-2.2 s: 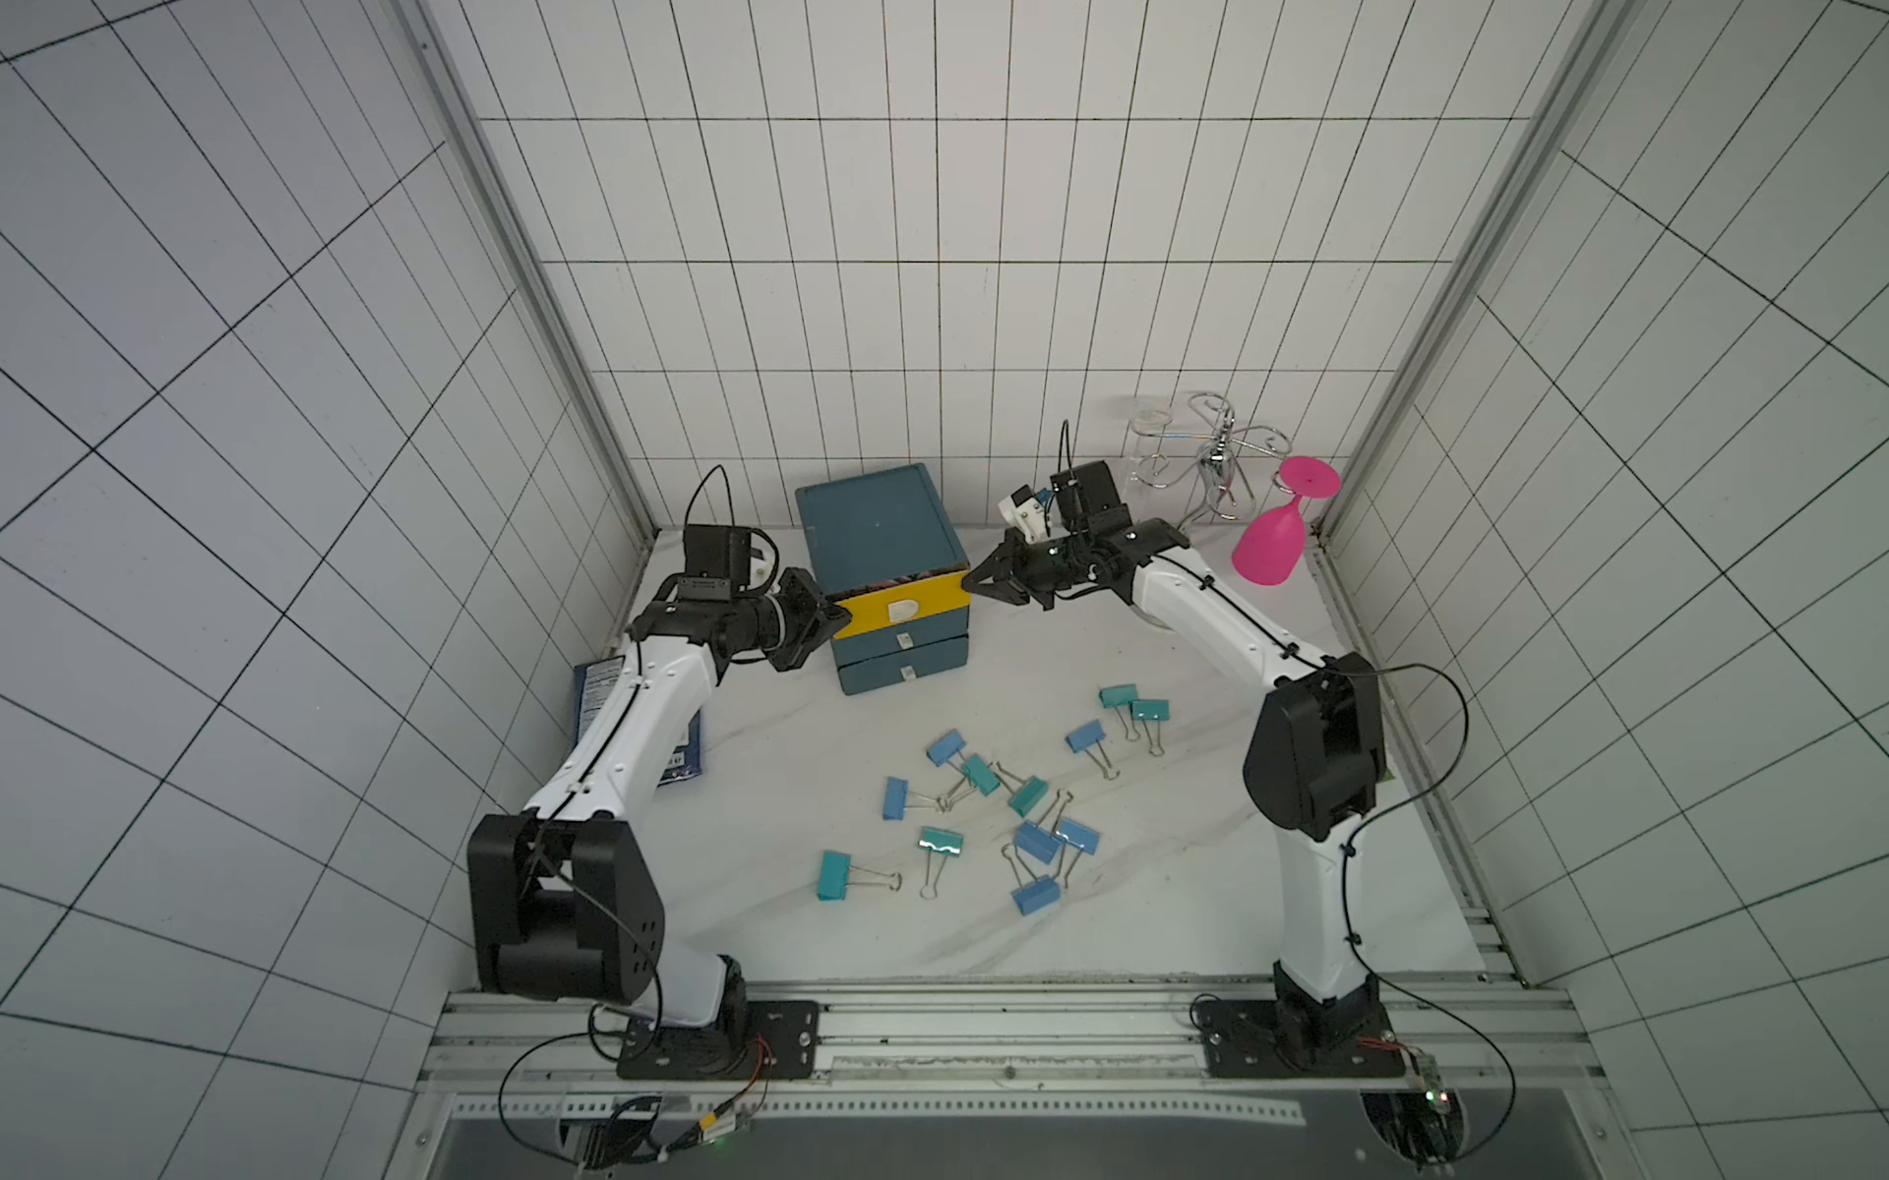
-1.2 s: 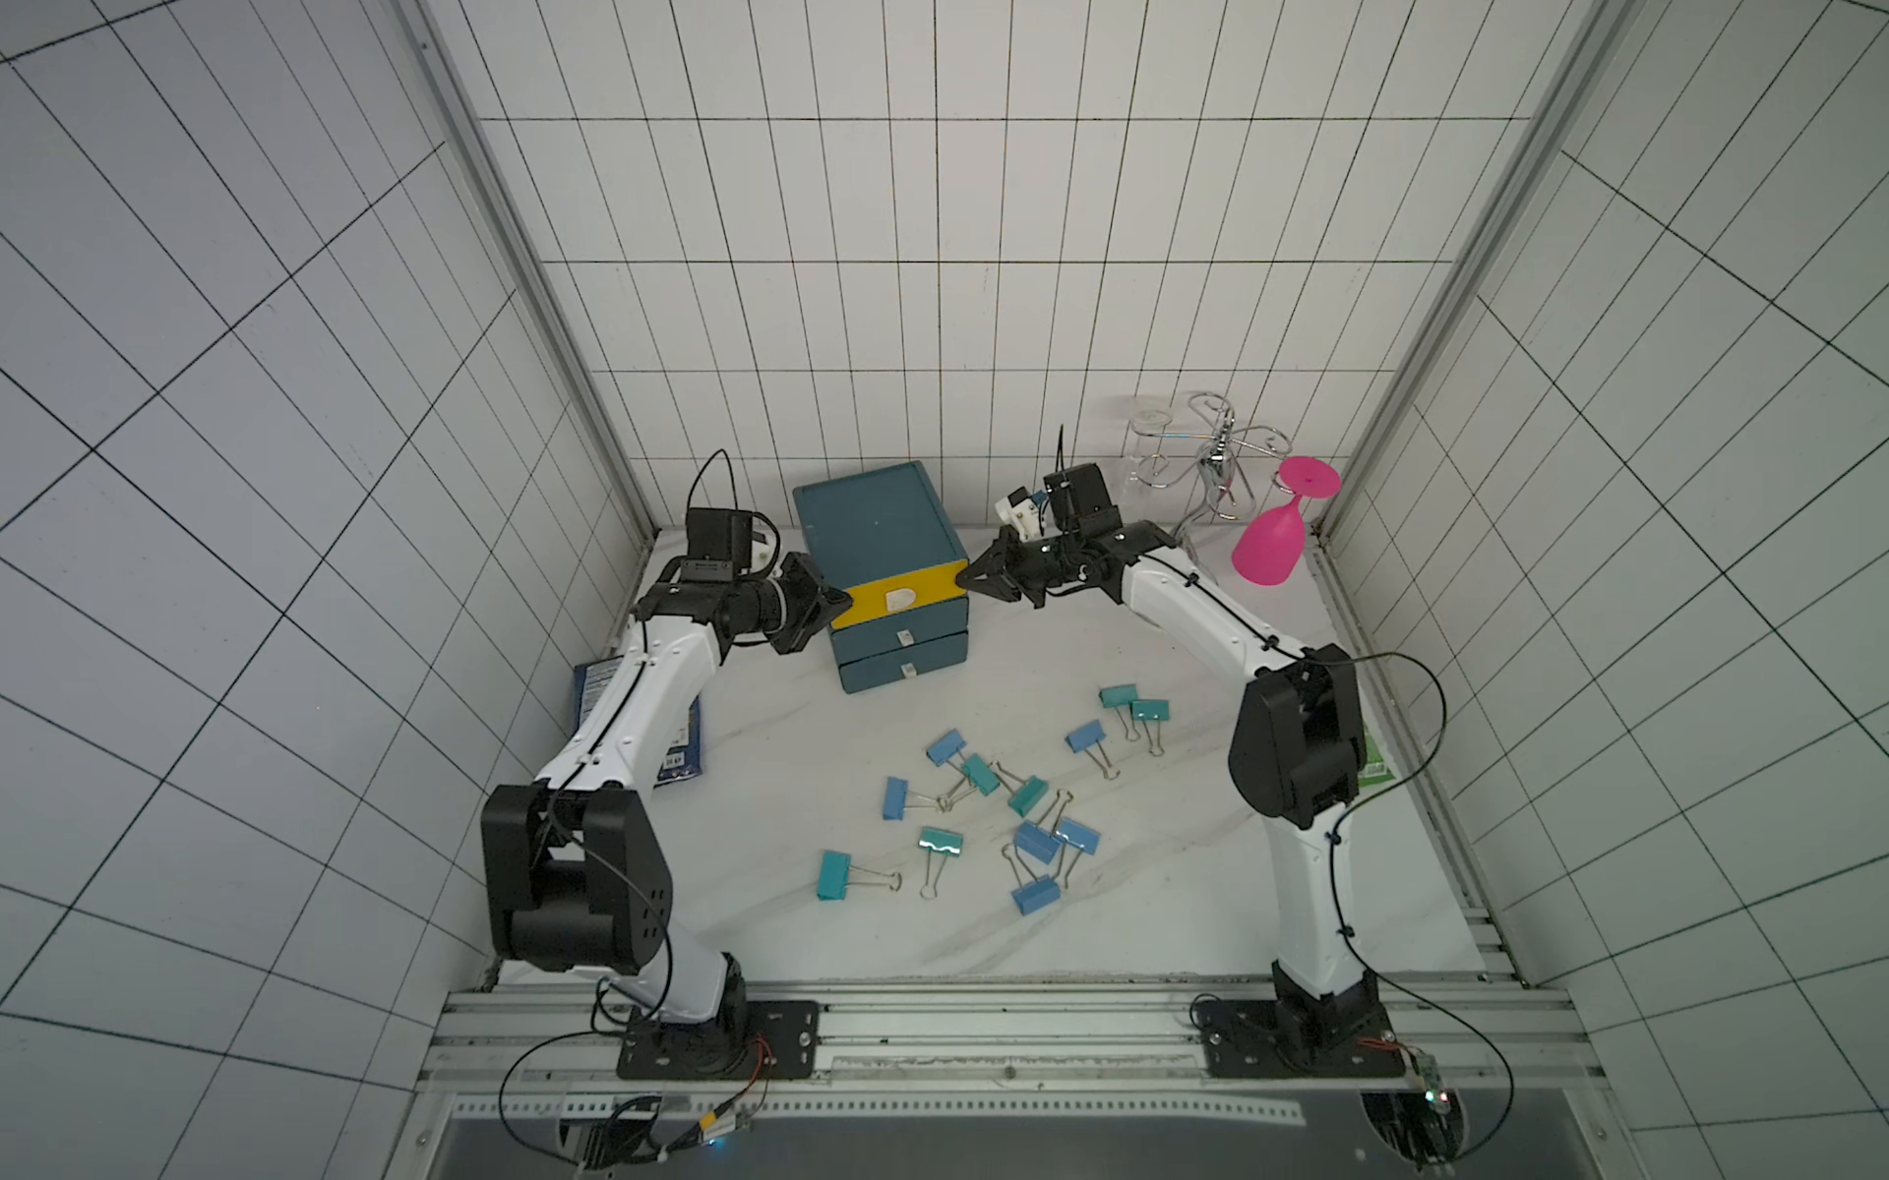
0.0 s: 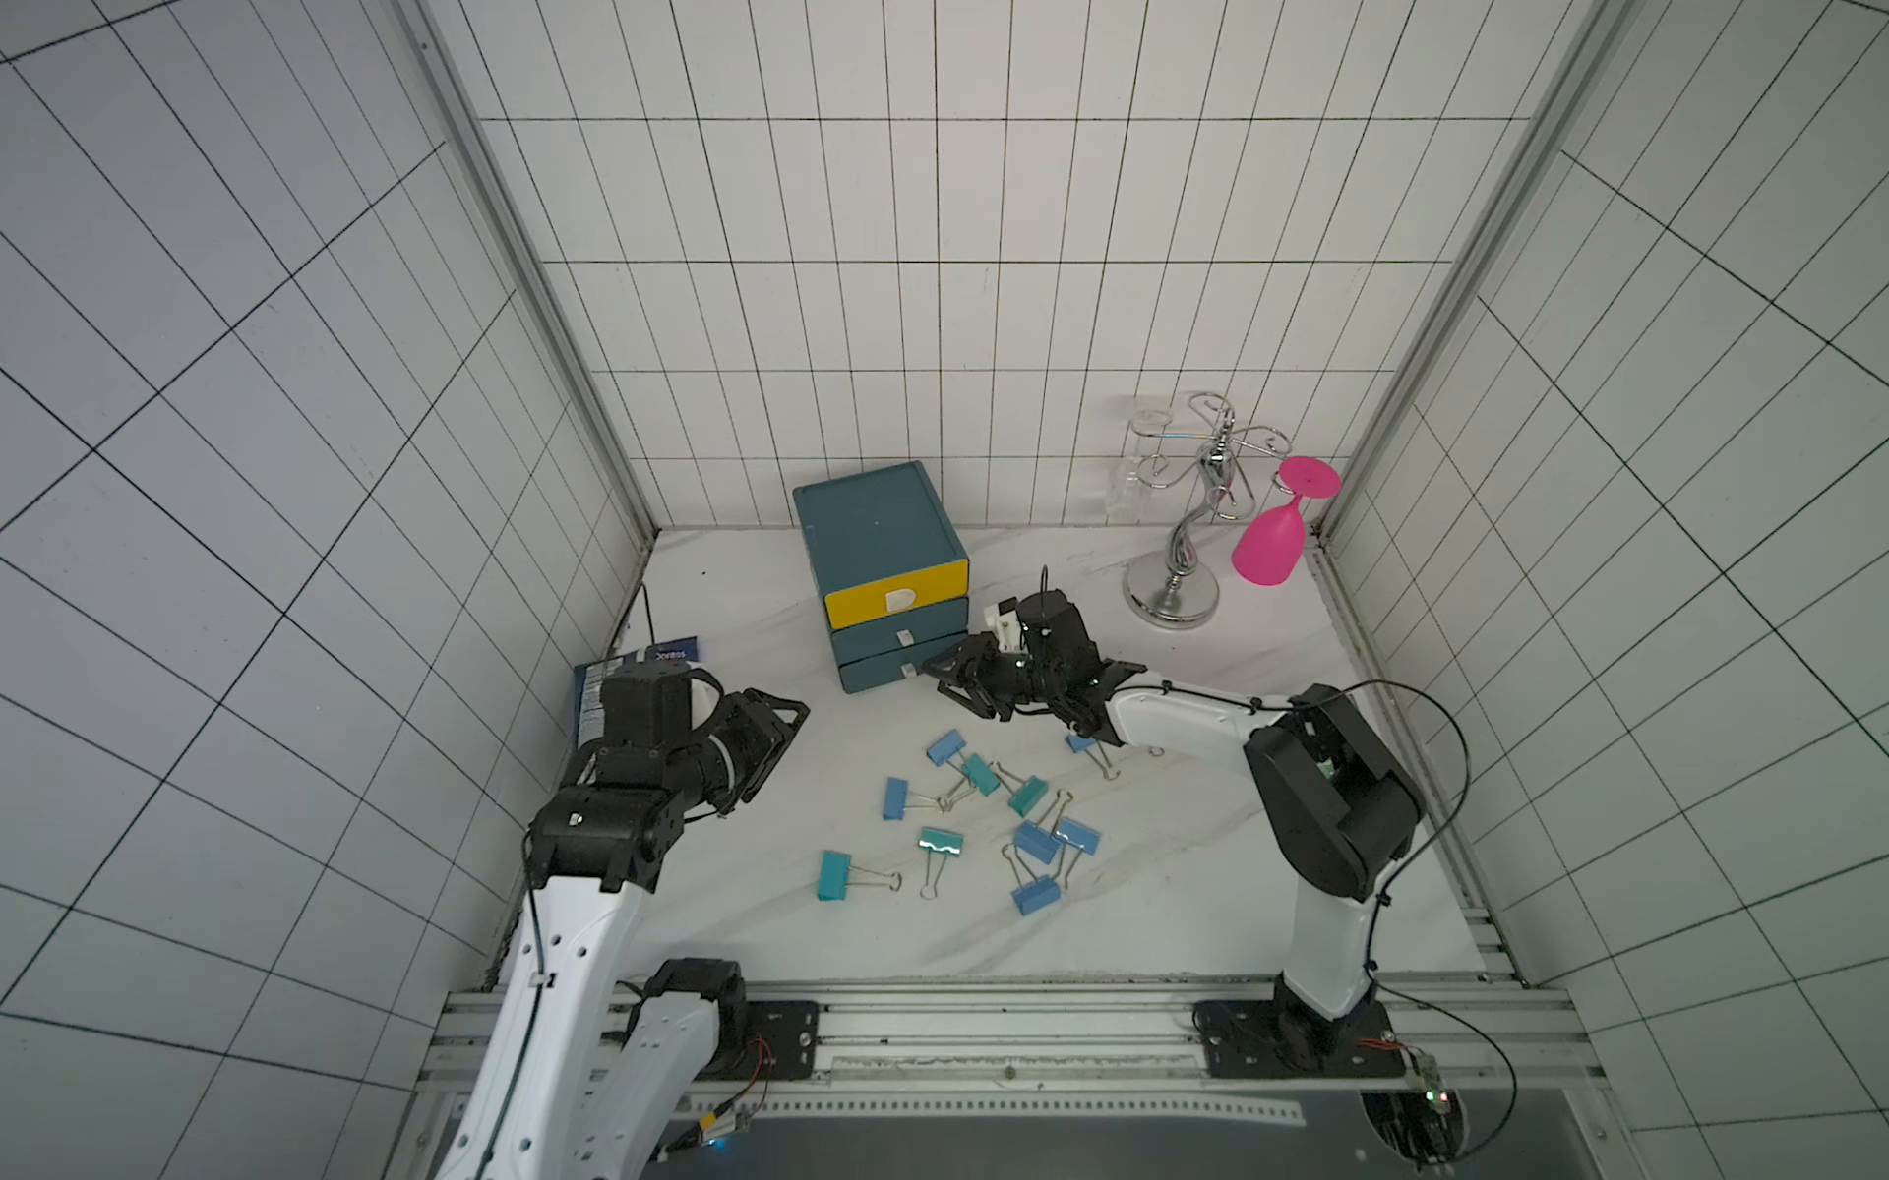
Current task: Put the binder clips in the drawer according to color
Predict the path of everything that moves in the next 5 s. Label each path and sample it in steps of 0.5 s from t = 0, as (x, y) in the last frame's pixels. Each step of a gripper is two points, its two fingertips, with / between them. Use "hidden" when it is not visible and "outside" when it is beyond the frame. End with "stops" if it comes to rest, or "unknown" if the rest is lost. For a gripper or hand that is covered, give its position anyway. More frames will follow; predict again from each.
teal drawer: (894, 614) (894, 614) (894, 614) (894, 614) (894, 614) (895, 617) (901, 634) (905, 645) stops
robot's right gripper: (922, 666)/(936, 685) (914, 642)/(923, 663) (915, 634)/(920, 652) (905, 624)/(909, 642) (901, 624)/(903, 635) (906, 632)/(906, 634) (918, 656)/(918, 659) (918, 680)/(918, 682) (917, 690)/(917, 692) (920, 694)/(920, 697) (933, 703)/(941, 727)

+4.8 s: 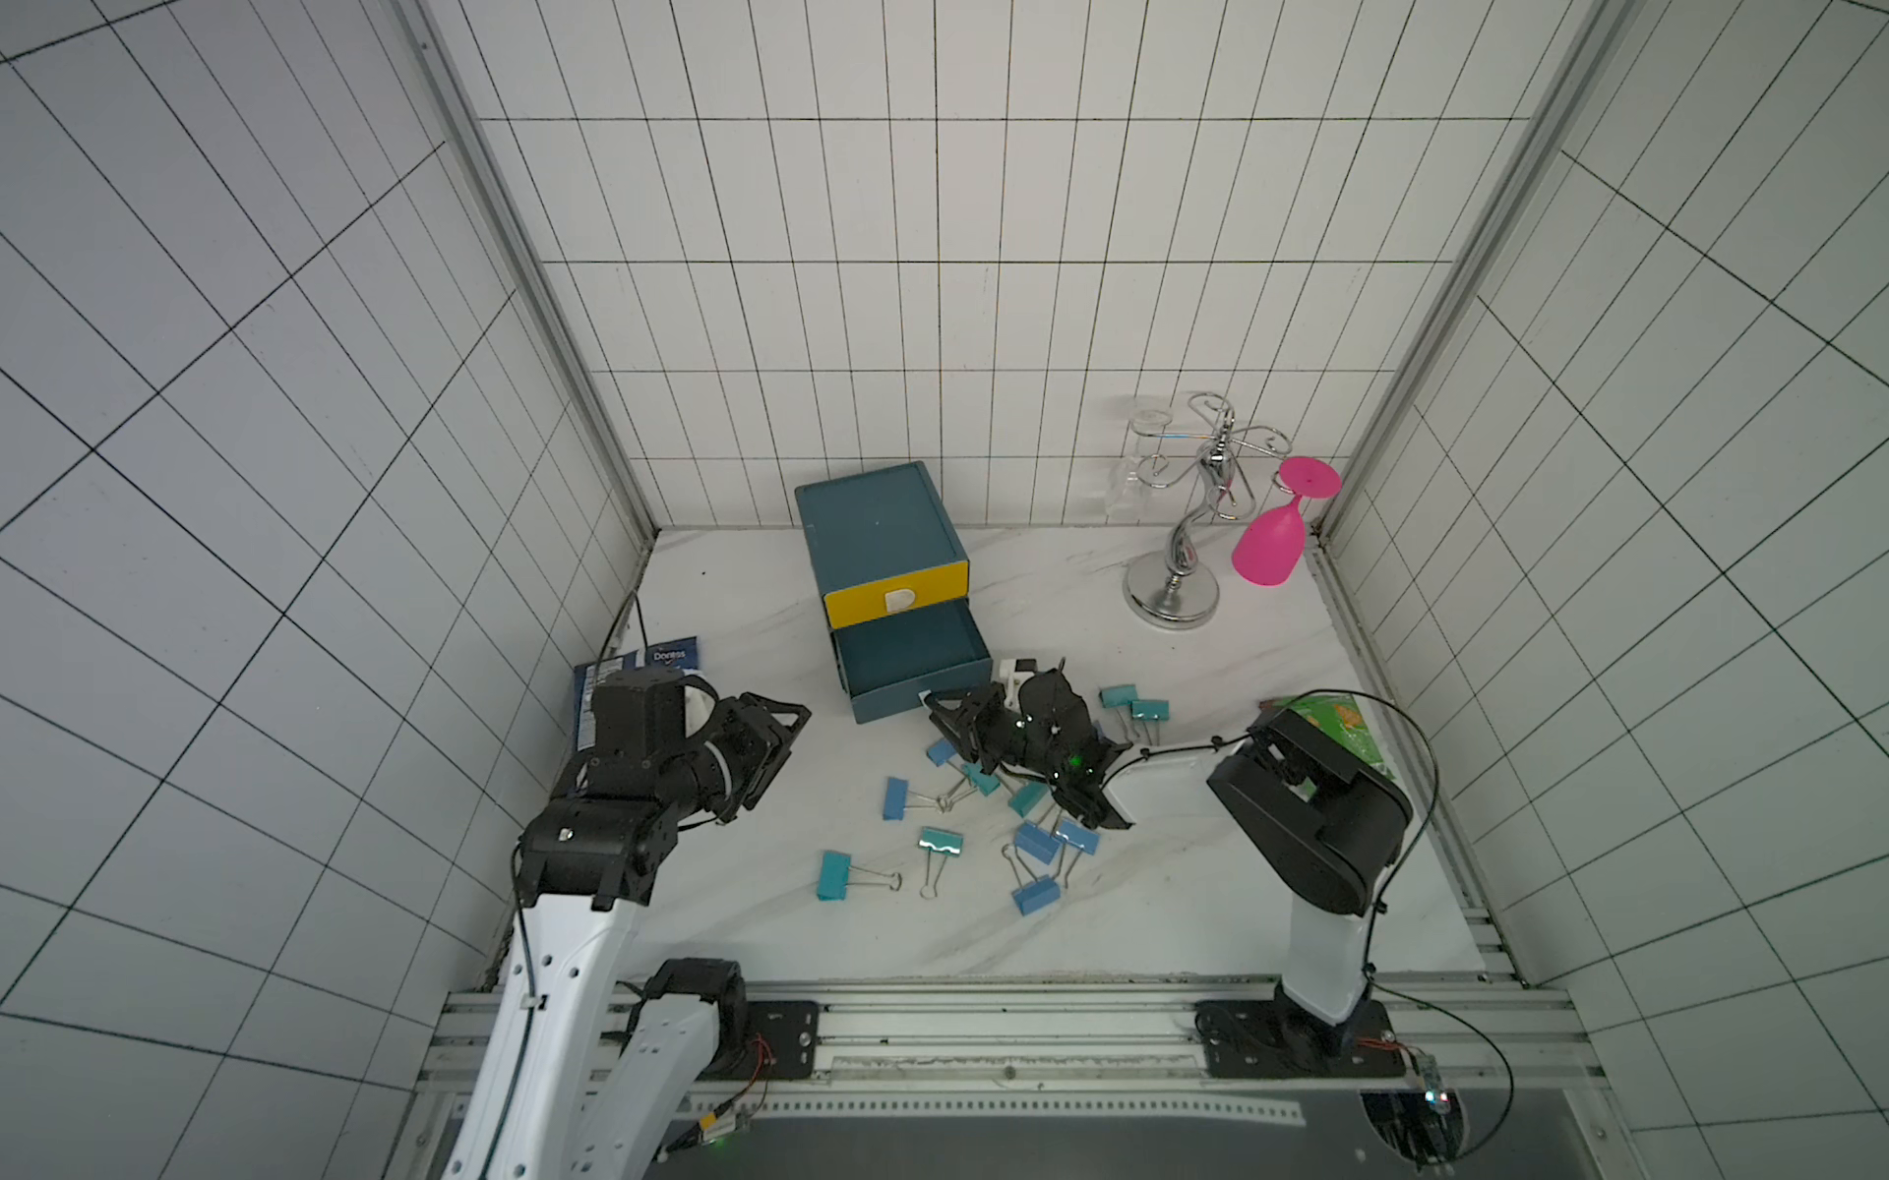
robot's left gripper: (786, 746)/(806, 711) (785, 745)/(806, 709) (832, 769)/(865, 741) (851, 817)/(886, 794) (837, 820)/(872, 796) (831, 814)/(868, 790) (823, 811)/(859, 785) (824, 805)/(861, 780) (811, 796)/(847, 769) stops
robot's right gripper: (926, 698)/(930, 713) (952, 715)/(972, 741) (1042, 764)/(1088, 775) (1105, 774)/(1155, 789) (1078, 765)/(1121, 775) (1072, 753)/(1114, 760) (1063, 765)/(1102, 771) (1075, 741)/(1123, 746) (1069, 727)/(1118, 725) stops

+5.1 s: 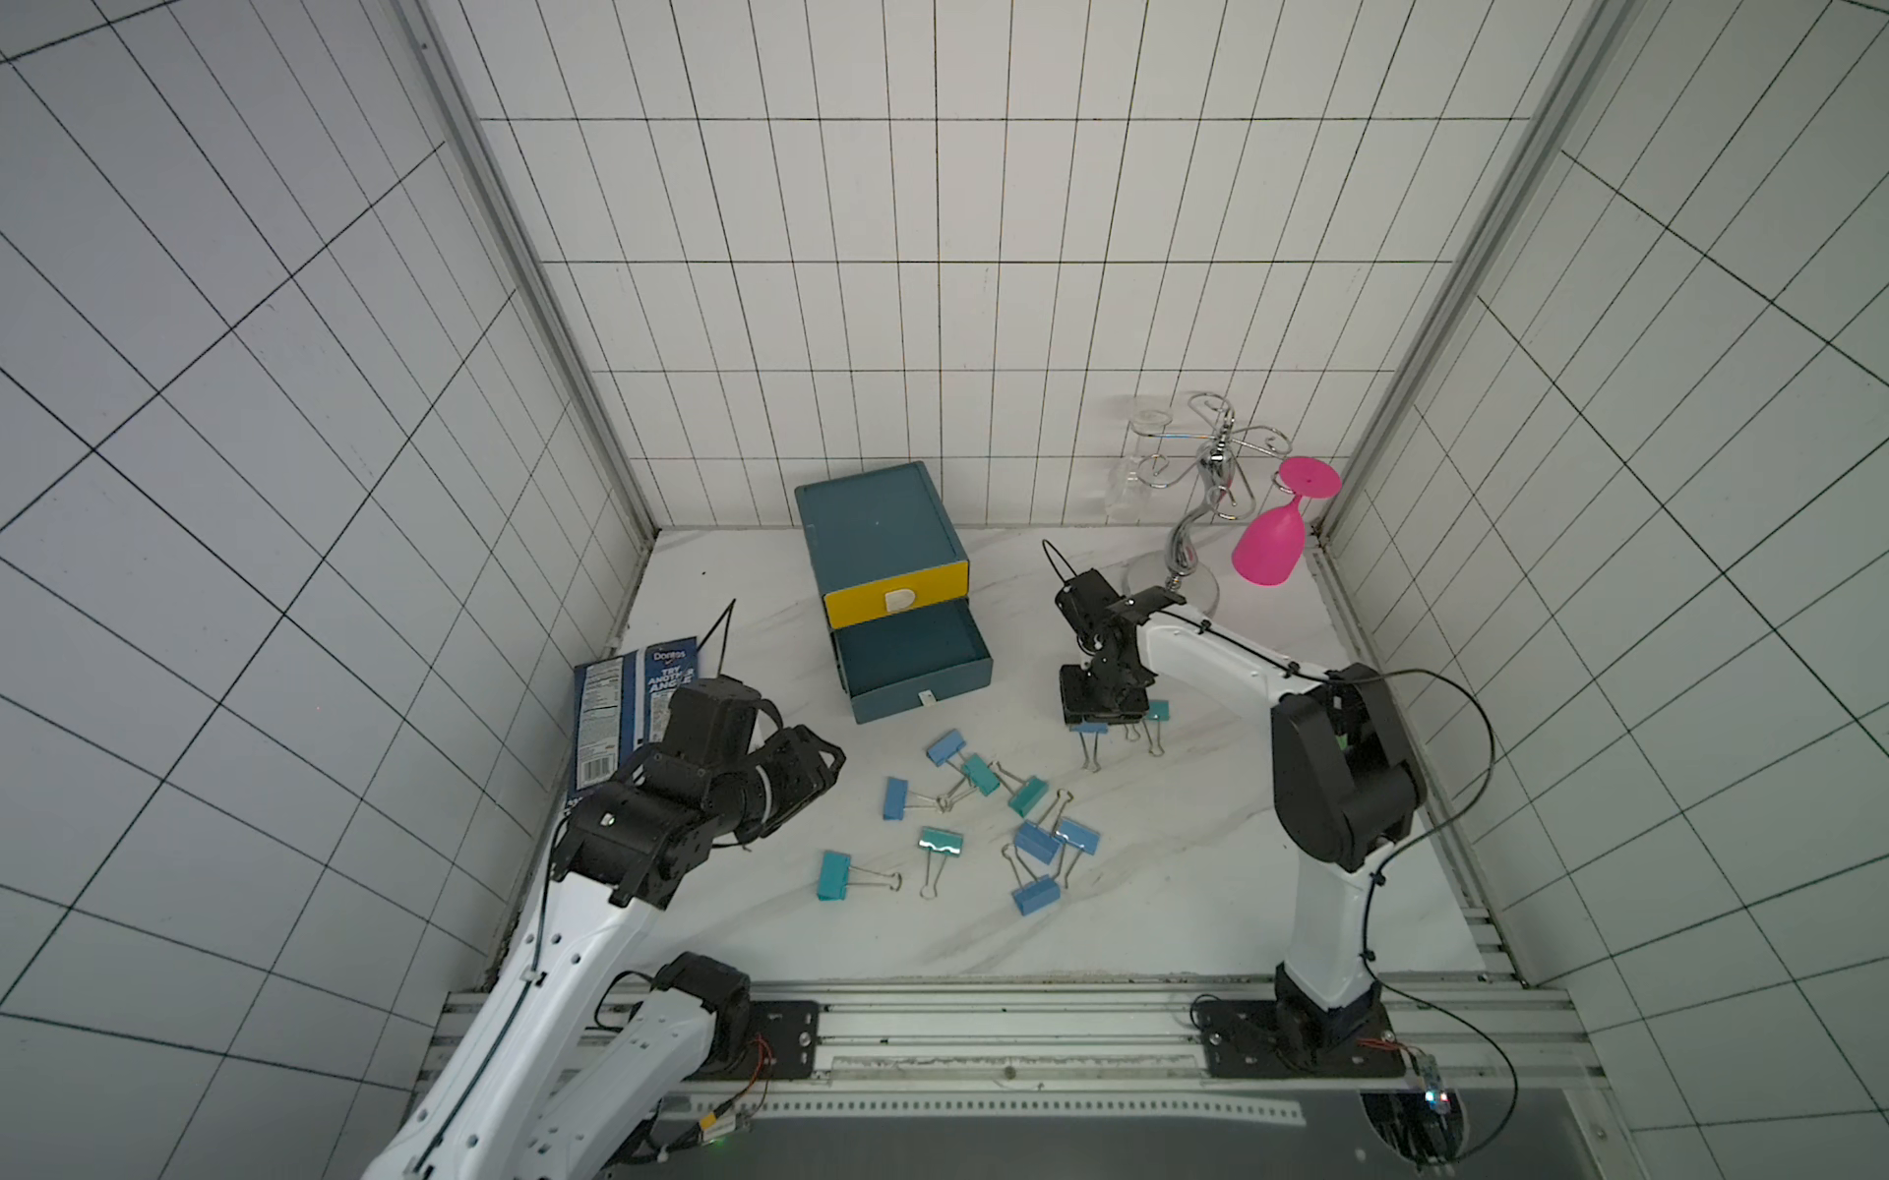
blue binder clip: (1092, 735) (1042, 661) (964, 609) (938, 630) stops
robot's left gripper: (807, 783)/(842, 755) (820, 757)/(853, 729) (814, 762)/(846, 733) (810, 766)/(842, 736) (813, 766)/(848, 739) (839, 796)/(876, 773) stops
robot's right gripper: (1071, 720)/(1106, 720) (1024, 638)/(1056, 650) (948, 563)/(977, 585) (945, 560)/(977, 584) (1016, 649)/(1056, 665) (1070, 773)/(1118, 786) (1067, 813)/(1120, 830) (1055, 821)/(1106, 837) (1054, 819)/(1105, 836) (1059, 828)/(1105, 842) (1079, 831)/(1119, 843)

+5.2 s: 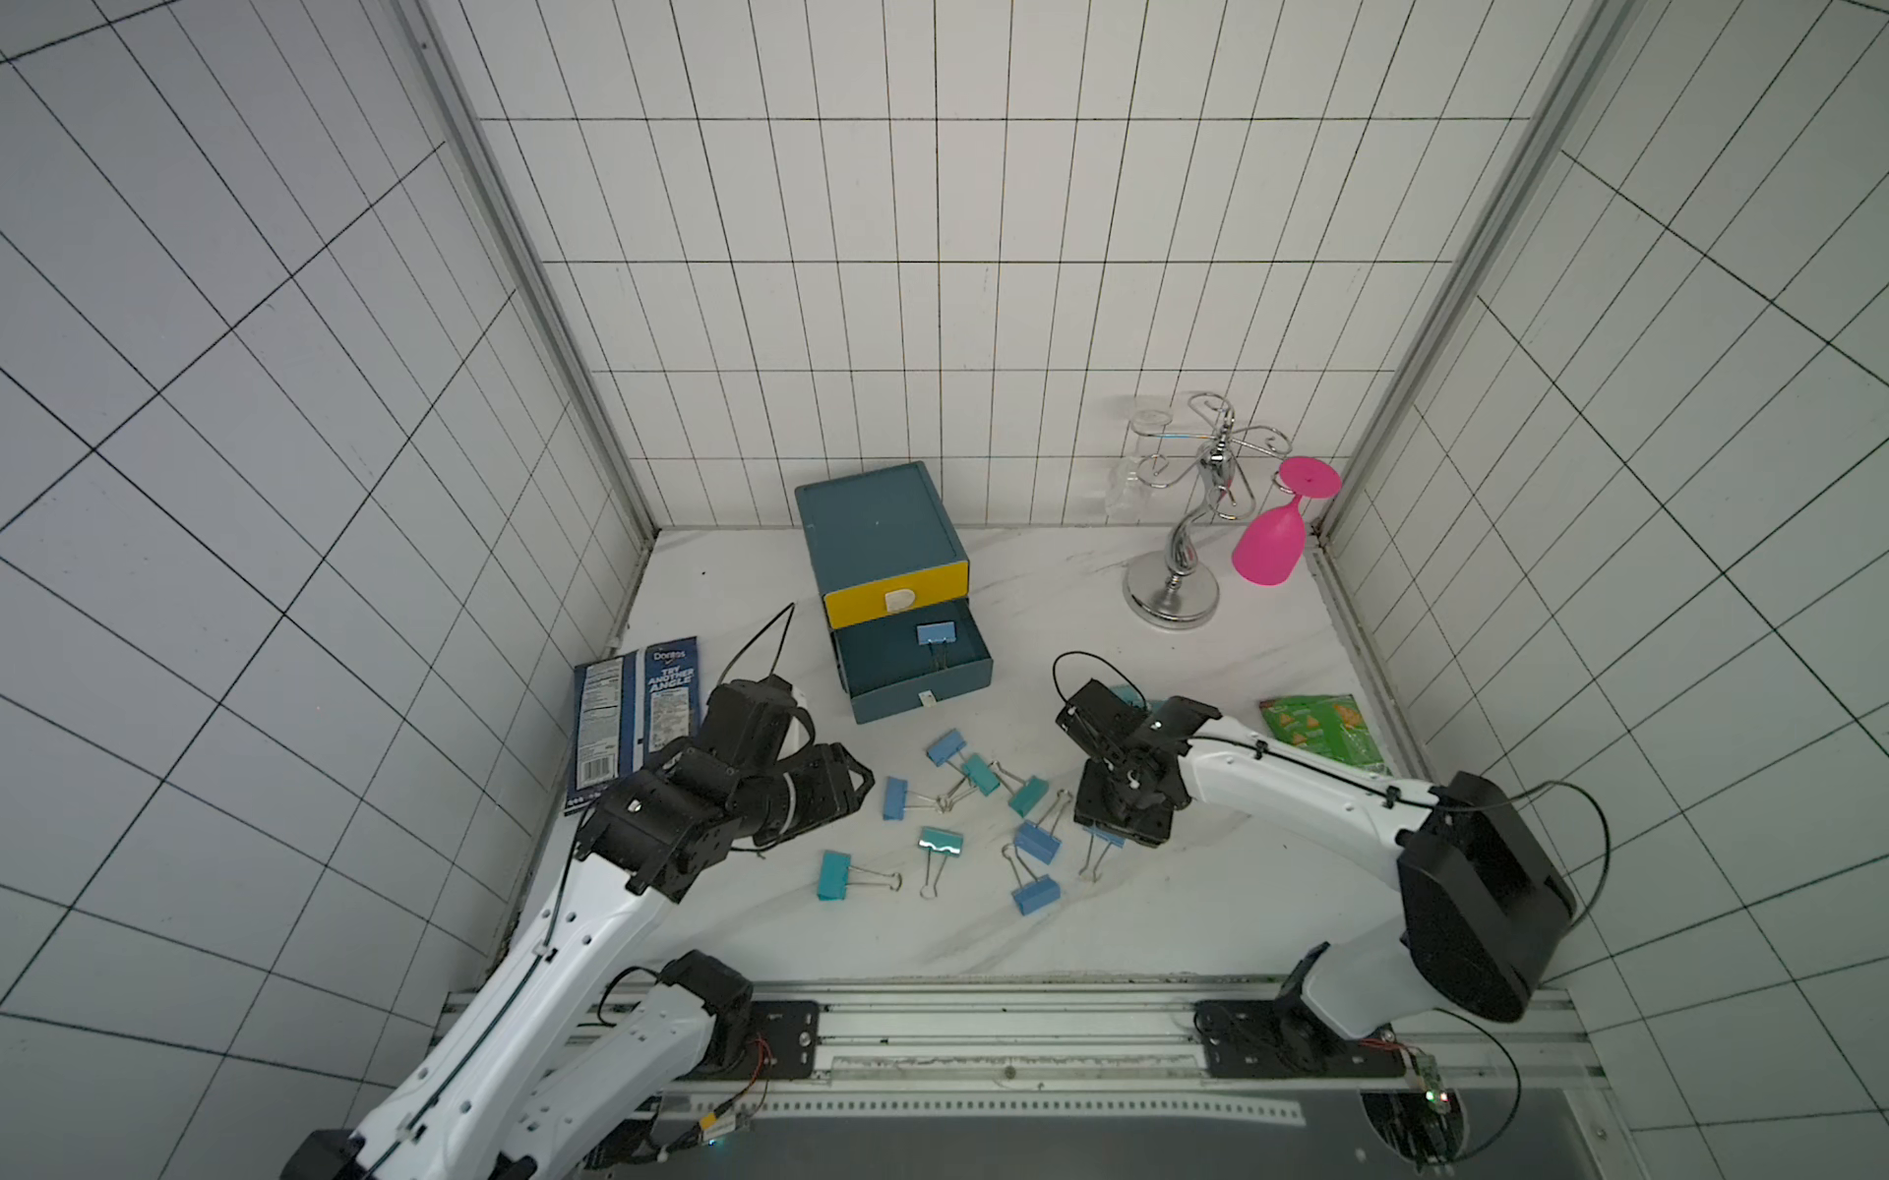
blue binder clip: (1104, 841) (1053, 749) (997, 660) (912, 616) (868, 675) stops
robot's left gripper: (833, 796)/(872, 779) (843, 773)/(874, 748) (842, 778)/(865, 746) (830, 787)/(854, 755) (824, 786)/(849, 754) (820, 785)/(848, 754) (850, 847)/(882, 821) (845, 869)/(877, 843) stops
robot's right gripper: (1089, 817)/(1128, 830) (1083, 730)/(1120, 745) (986, 629)/(1017, 648) (899, 576)/(929, 604) (899, 588)/(932, 615) (977, 672)/(1019, 685) (1027, 816)/(1076, 815) (1020, 898)/(1071, 881) (1012, 903)/(1063, 880) (1015, 909)/(1054, 890) (995, 896)/(1031, 877)

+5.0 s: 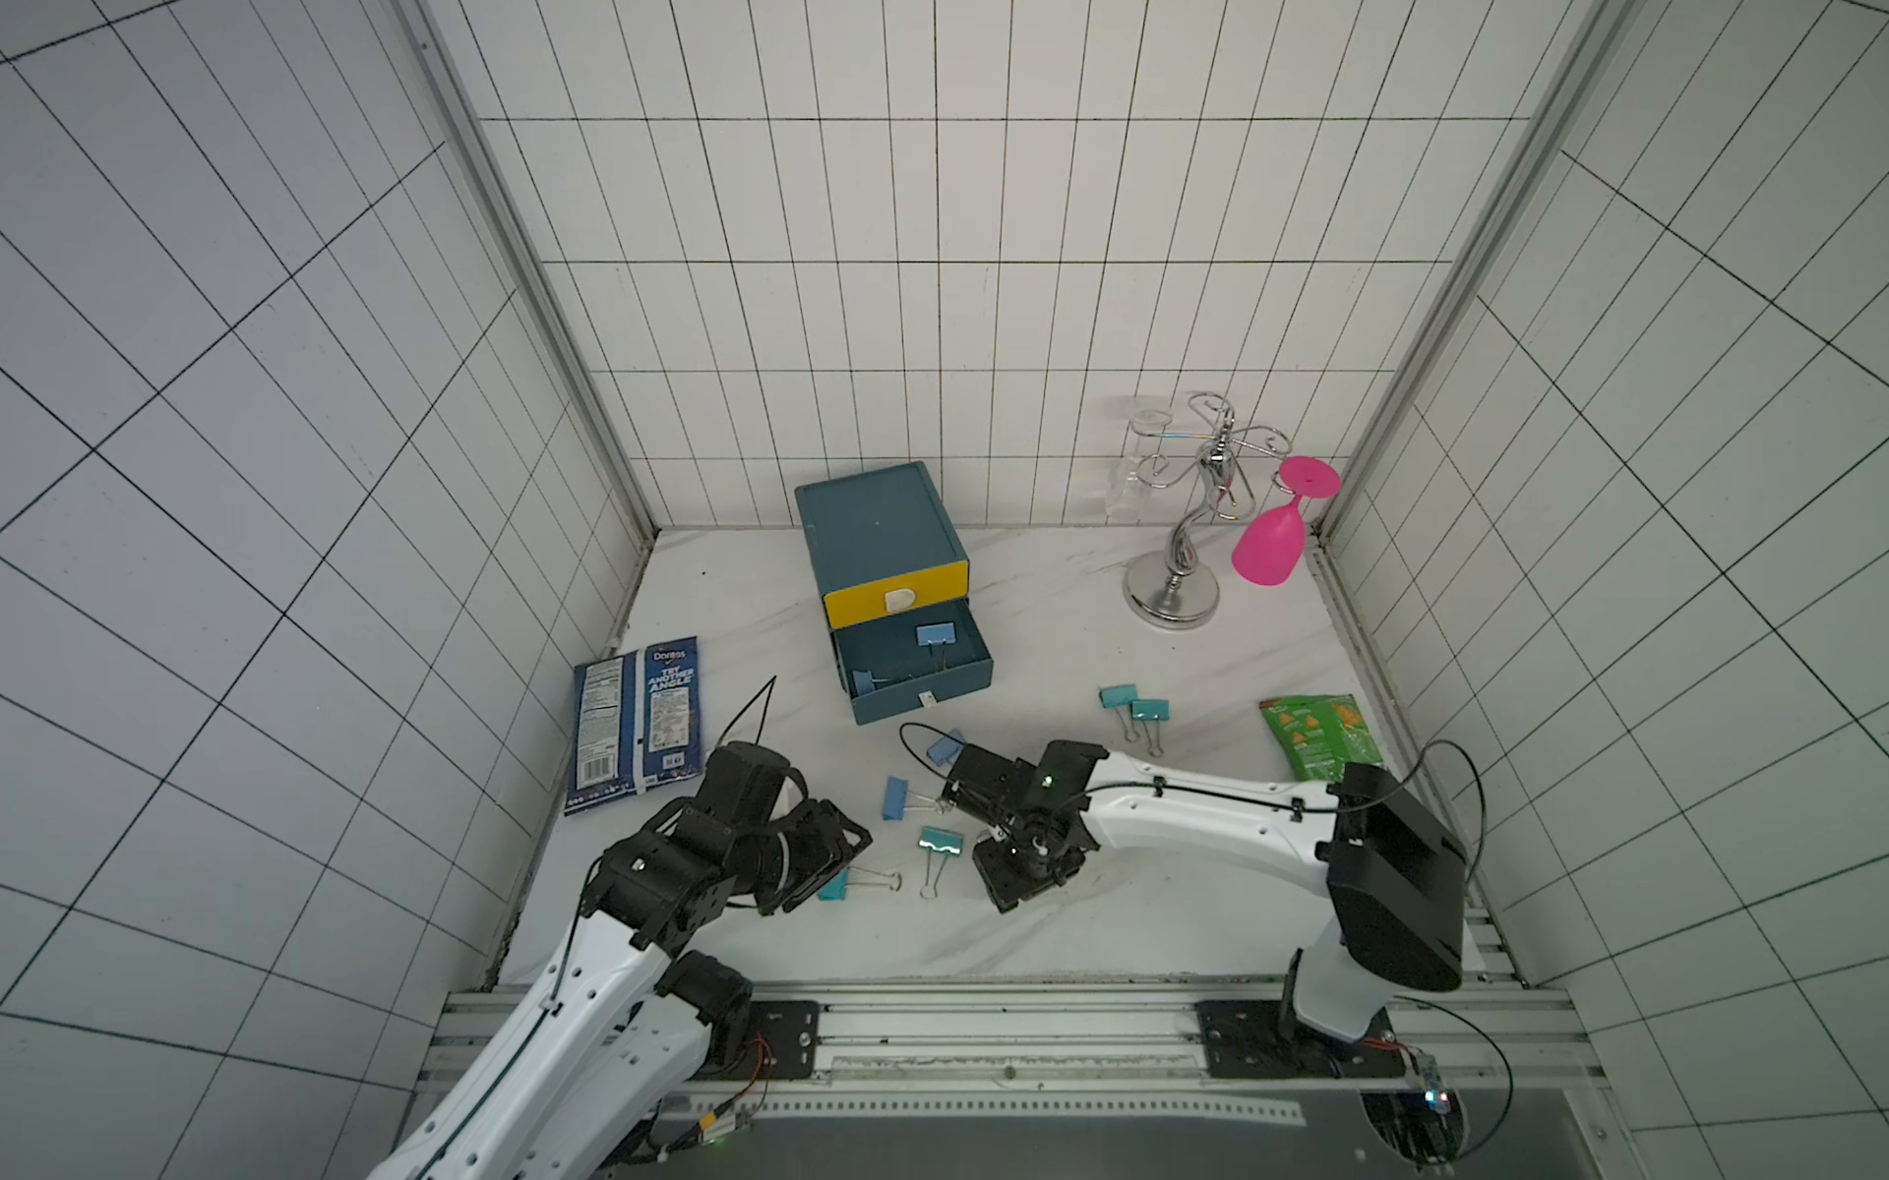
blue binder clip: (1024, 882) hidden hidden hidden (903, 631) (903, 646) stops
robot's left gripper: (838, 865)/(870, 838) (849, 832)/(880, 805) (848, 745)/(875, 715) (847, 684)/(867, 652) (824, 698)/(844, 664) (816, 715)/(836, 681) (815, 720)/(835, 686) (809, 767)/(833, 734) (811, 774)/(836, 741) (808, 753)/(837, 725) (807, 755)/(837, 726)
robot's right gripper: (996, 895)/(1032, 876) (995, 826)/(1033, 816) (989, 748)/(1026, 748) (927, 663)/(961, 666) (886, 630)/(921, 631) (883, 635)/(931, 633) (938, 673)/(983, 667) (1012, 785)/(1058, 781) (1005, 809)/(1042, 807) (976, 813)/(992, 812) (994, 841)/(1009, 841)

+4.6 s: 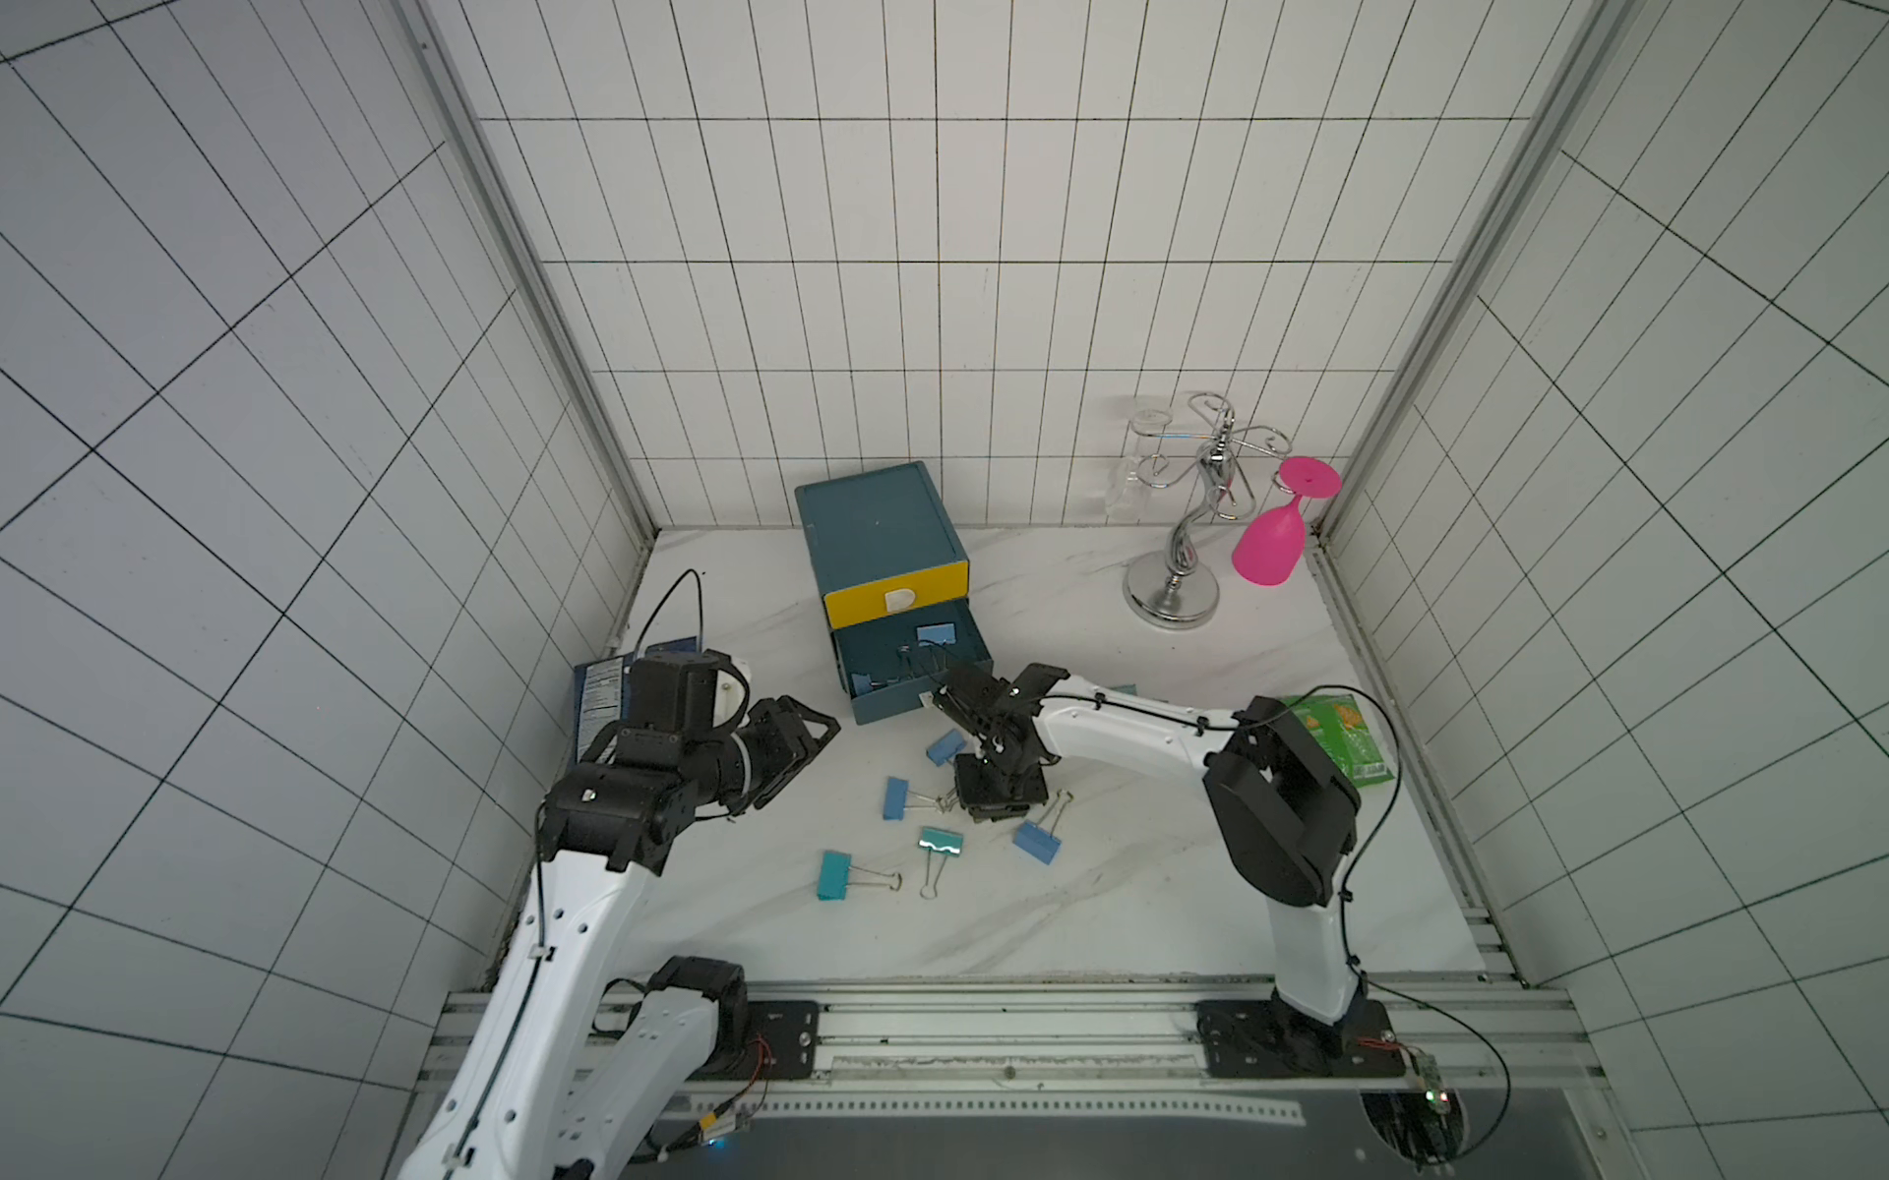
blue binder clip: (1039, 838) (1047, 842) (1060, 845) (1066, 847) (1066, 847) (1066, 847) (1072, 843) (1088, 832) (1092, 795) (1028, 715) (951, 659)
robot's left gripper: (807, 754)/(837, 725) (808, 753)/(837, 724) (816, 749)/(843, 718) (820, 741)/(847, 712) (826, 742)/(854, 714) (824, 744)/(852, 715) (822, 746)/(850, 717) (823, 747)/(851, 718) (852, 746)/(881, 718) (866, 739)/(892, 710) (840, 753)/(860, 719)
robot's right gripper: (976, 817)/(991, 816) (998, 843)/(1013, 843) (1026, 855)/(1041, 855) (1033, 839)/(1081, 837) (1042, 851)/(1104, 851) (1036, 847)/(1092, 848) (1047, 852)/(1093, 855) (1060, 856)/(1100, 858) (1067, 793)/(1108, 797) (1003, 712)/(1042, 716) (931, 647)/(967, 653)

